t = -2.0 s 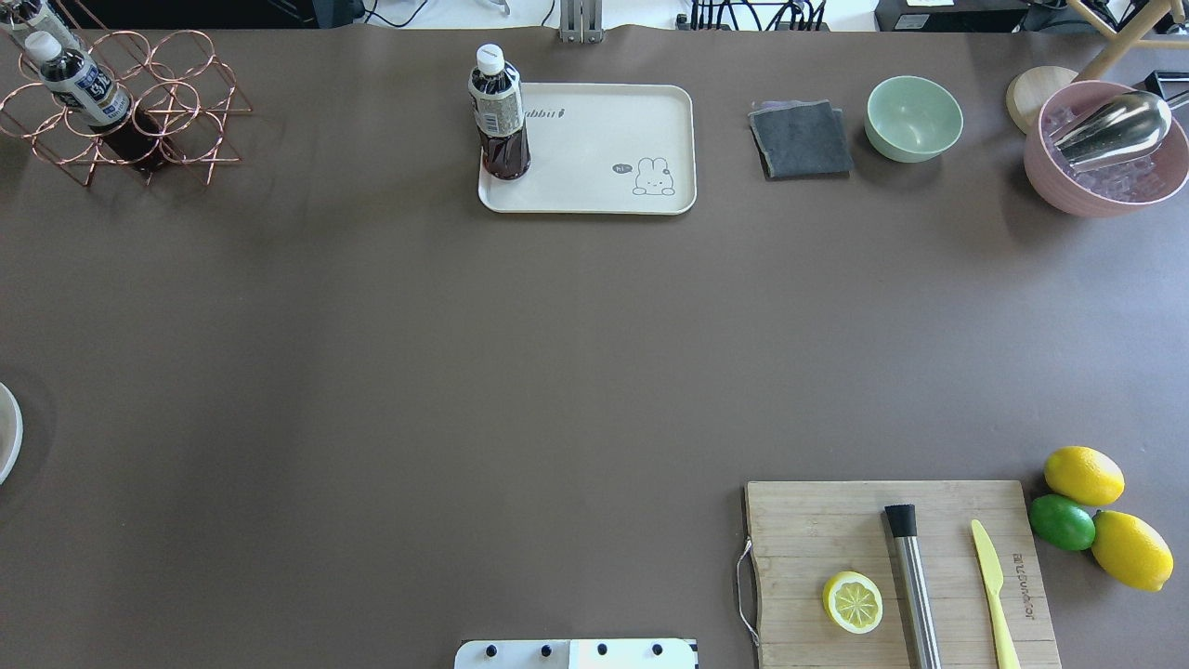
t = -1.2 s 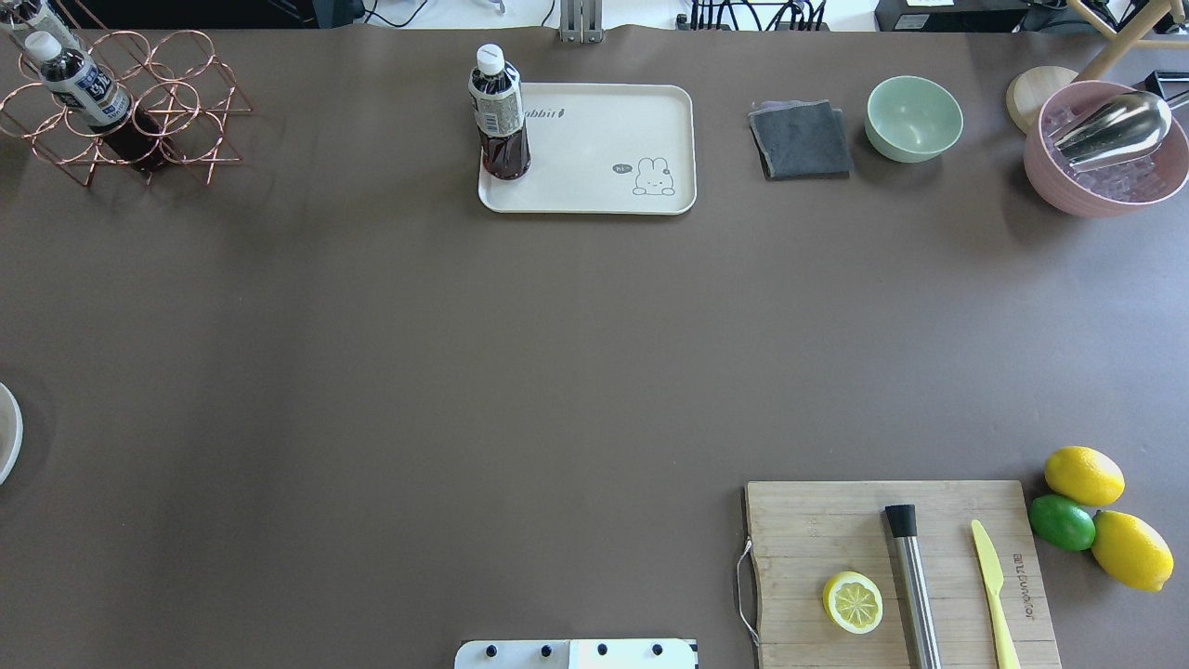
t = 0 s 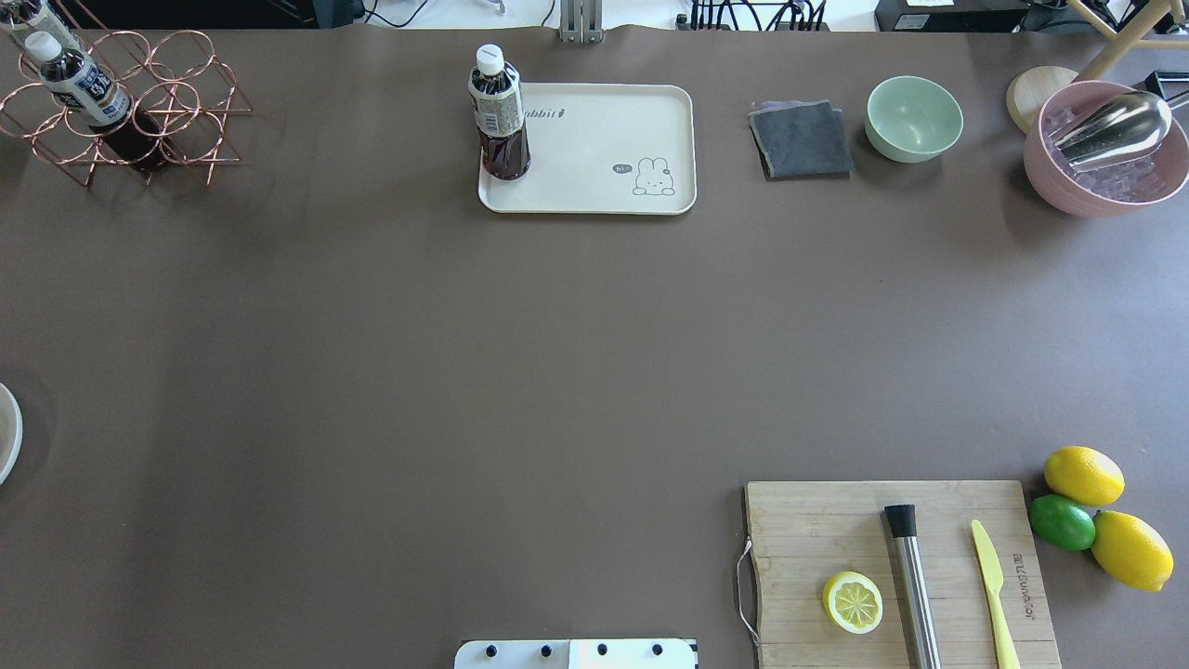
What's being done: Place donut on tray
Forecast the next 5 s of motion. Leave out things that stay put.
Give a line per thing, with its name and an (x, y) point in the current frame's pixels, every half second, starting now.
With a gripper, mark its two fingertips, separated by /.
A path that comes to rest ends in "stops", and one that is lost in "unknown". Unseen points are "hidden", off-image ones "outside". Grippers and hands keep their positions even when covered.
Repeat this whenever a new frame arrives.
white round plate: (0, 435) (0, 435) (0, 435) (0, 435) (0, 435) (0, 435) (7, 429) (47, 398) (87, 367) (162, 346) (333, 353)
golden ring donut: hidden hidden hidden hidden hidden hidden hidden hidden hidden (167, 346) (334, 353)
left gripper: outside outside outside outside outside outside outside outside outside (91, 340)/(92, 346) (265, 341)/(264, 347)
right gripper: outside outside outside outside outside outside outside outside outside (1090, 218)/(1075, 240) (946, 262)/(938, 285)

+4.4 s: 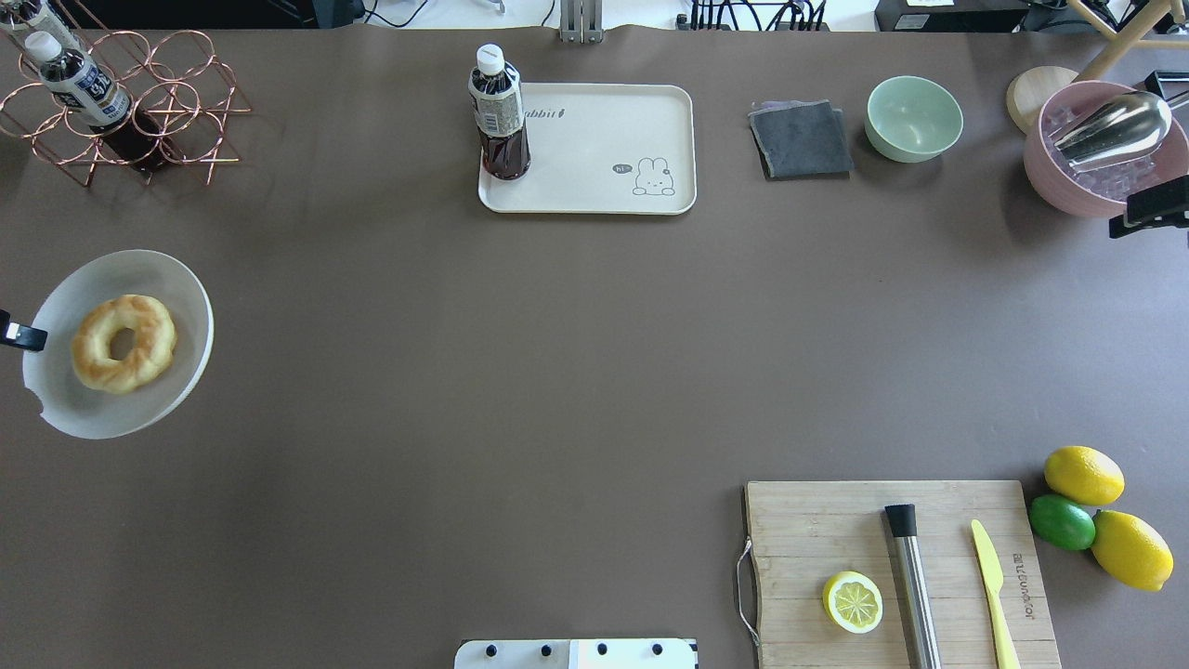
white round plate: (117, 344) (288, 351) (459, 359) (616, 366) (626, 365) (628, 362) (628, 361) (630, 351) (643, 312) (643, 257) (625, 205)
golden ring donut: (123, 344) (290, 351) (457, 358) (610, 364) (622, 363) (624, 361) (624, 359) (628, 348) (641, 309) (641, 255) (624, 204)
left gripper: (45, 340)/(46, 346) (219, 341)/(219, 347) (393, 341)/(391, 348) (553, 342)/(549, 349) (562, 340)/(559, 348) (565, 339)/(561, 346) (565, 337)/(561, 346) (550, 324)/(552, 343) (491, 286)/(494, 311) (430, 260)/(431, 285) (389, 257)/(392, 283)
right gripper: (1128, 206)/(1111, 229) (984, 250)/(974, 273) (841, 294)/(837, 318) (708, 336)/(710, 360) (693, 354)/(698, 374) (694, 360)/(699, 373) (697, 358)/(702, 368) (700, 349)/(706, 358) (710, 310)/(716, 319) (701, 254)/(706, 263) (670, 199)/(675, 208)

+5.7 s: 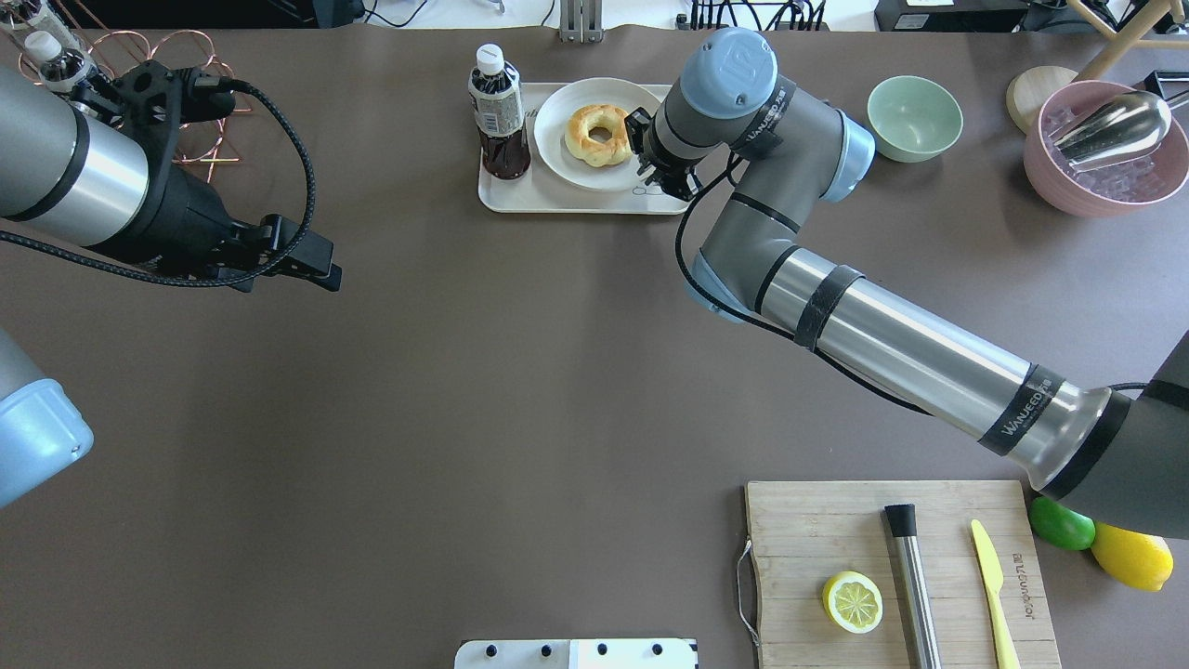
left gripper: (333, 253)/(338, 281) (227, 238)/(235, 261) (122, 223)/(132, 242) outside outside outside outside outside outside outside outside
right gripper: (628, 125)/(632, 132) (729, 117)/(731, 133) (831, 109)/(830, 133) (1072, 141)/(1069, 169) outside outside outside outside outside outside outside

